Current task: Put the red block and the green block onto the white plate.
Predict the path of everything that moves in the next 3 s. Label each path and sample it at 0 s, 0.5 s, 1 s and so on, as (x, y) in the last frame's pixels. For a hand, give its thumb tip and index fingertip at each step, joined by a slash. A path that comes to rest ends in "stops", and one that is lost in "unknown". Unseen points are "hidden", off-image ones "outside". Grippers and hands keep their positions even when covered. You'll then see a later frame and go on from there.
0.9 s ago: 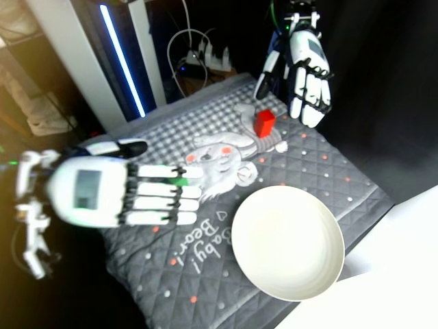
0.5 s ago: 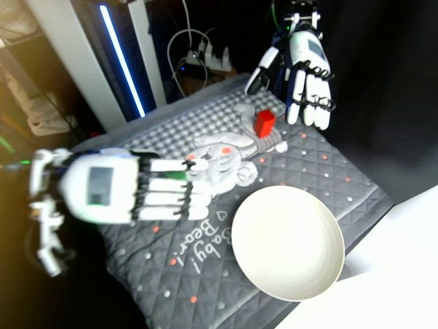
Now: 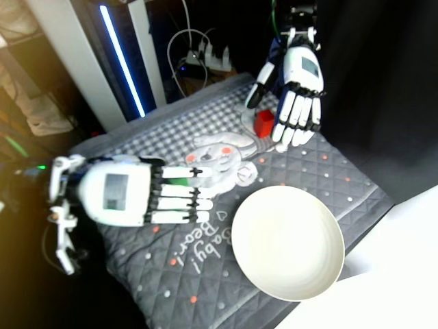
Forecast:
red block: (264, 123) (268, 123) (271, 123) (281, 149) (293, 193) (299, 220) (300, 224)
green block: (177, 177) (174, 176) (171, 176) (231, 184) (272, 211) (269, 218) (266, 219)
left robot hand: (164, 164)/(211, 172) (163, 170)/(203, 179) (162, 175)/(194, 186) (220, 182)/(251, 196) (261, 210)/(310, 215) (238, 162)/(300, 173) (152, 139)/(198, 162)
right robot hand: (249, 107)/(275, 141) (254, 112)/(271, 138) (259, 117)/(268, 136) (272, 134)/(278, 149) (284, 178)/(308, 195) (264, 131)/(301, 160) (246, 80)/(290, 99)

